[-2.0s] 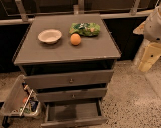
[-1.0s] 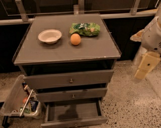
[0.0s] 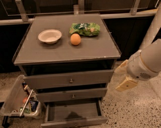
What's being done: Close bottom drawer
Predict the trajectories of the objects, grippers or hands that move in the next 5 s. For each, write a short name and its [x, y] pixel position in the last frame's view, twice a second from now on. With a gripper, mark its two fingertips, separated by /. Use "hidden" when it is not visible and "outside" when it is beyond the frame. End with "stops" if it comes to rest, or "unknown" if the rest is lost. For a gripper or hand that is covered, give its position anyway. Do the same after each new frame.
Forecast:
robot gripper with yellow fingers: [115, 72]/[116, 89] [111, 82]/[111, 89] [109, 87]/[110, 92] [108, 89]/[108, 93] [104, 95]/[104, 98] [101, 99]/[101, 101] [99, 99]/[99, 102] [99, 100]/[100, 103] [101, 104]/[101, 106] [102, 108]/[103, 111] [104, 112]/[104, 115]

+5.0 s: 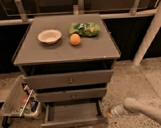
robot gripper with yellow fingers: [104, 112]/[104, 115] [101, 112]/[102, 115] [99, 114]/[100, 117] [96, 117]/[98, 120] [96, 120]/[97, 123] [96, 120]/[97, 123] [97, 121]/[98, 124] [97, 125]/[98, 127] [96, 126]/[97, 127] [95, 125]/[96, 127] [95, 125]/[96, 127]

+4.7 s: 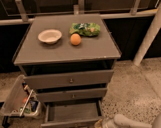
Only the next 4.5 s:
gray wooden drawer with knob: [74, 112] [74, 112] [74, 112] [74, 110] [74, 107] [74, 105] [73, 104] [73, 103] stops
robot gripper with yellow fingers: [95, 125]/[96, 127] [95, 125]/[96, 127] [95, 125]/[96, 127] [94, 120]/[94, 127] [94, 115]/[93, 127] [91, 112]/[90, 125] [88, 111]/[88, 116] [88, 108]/[88, 110] [88, 107]/[88, 110] [88, 106]/[87, 112]

